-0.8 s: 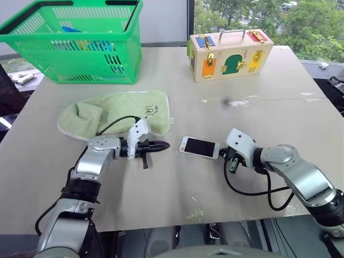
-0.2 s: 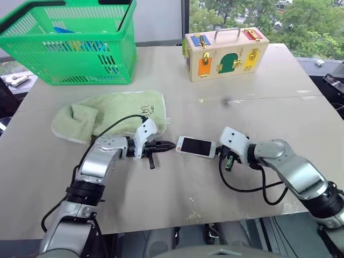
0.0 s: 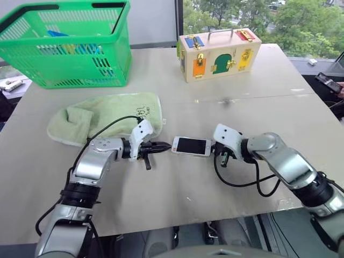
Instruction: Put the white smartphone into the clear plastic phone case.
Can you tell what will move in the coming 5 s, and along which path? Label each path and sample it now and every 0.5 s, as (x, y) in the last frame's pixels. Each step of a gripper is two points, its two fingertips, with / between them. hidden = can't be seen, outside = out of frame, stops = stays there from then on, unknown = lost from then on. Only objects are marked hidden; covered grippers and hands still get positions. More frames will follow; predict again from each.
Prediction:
white smartphone: (191, 146) (184, 147) (185, 147) (186, 147) (188, 150) (192, 152) (193, 152) (193, 153) (194, 156) stops
clear plastic phone case: (191, 147) (183, 149) (184, 148) (185, 148) (188, 151) (192, 153) (193, 153) (193, 154) (194, 157) stops
left gripper: (171, 145)/(171, 147) (170, 145)/(170, 146) (168, 144)/(168, 146) (166, 146)/(166, 147) (167, 153)/(167, 154) (174, 155)/(174, 156) (184, 151)/(184, 153) (187, 155)/(187, 156) stops
right gripper: (211, 147)/(211, 149) (204, 148)/(204, 150) (205, 147)/(205, 148) (205, 145)/(205, 147) (207, 146)/(207, 148) (211, 145)/(211, 147) (208, 141)/(208, 143) (204, 145)/(204, 147) (203, 150)/(203, 151) (202, 151)/(202, 152) (205, 152)/(205, 154)

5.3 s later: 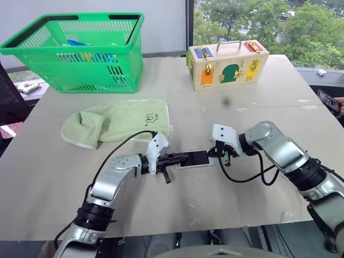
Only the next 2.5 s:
left gripper: (189, 156)/(189, 157) (190, 155)/(190, 156) (190, 155)/(190, 156) (191, 155)/(191, 157) (184, 154)/(187, 158) (176, 152)/(182, 158)
right gripper: (207, 153)/(207, 155) (209, 155)/(209, 156) (206, 157)/(206, 159) (203, 160)/(203, 162) (208, 153)/(207, 157) (214, 145)/(212, 152)

